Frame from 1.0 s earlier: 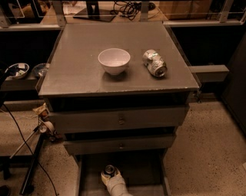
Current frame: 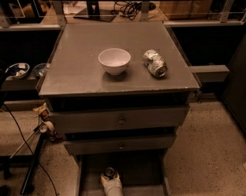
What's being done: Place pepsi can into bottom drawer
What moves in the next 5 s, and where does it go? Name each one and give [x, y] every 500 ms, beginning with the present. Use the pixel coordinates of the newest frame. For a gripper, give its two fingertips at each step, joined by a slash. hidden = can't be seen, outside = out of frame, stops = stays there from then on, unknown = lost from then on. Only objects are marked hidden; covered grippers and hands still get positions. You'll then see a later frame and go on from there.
robot gripper: [103, 173]/[116, 171] [103, 174]/[116, 172] [104, 174]/[116, 172] [104, 173]/[117, 173] [106, 172]/[119, 173] [105, 173]/[119, 174] [105, 175]/[118, 176] [105, 176]/[118, 176] [105, 176]/[118, 176] [104, 176]/[118, 177] [104, 177]/[119, 178]

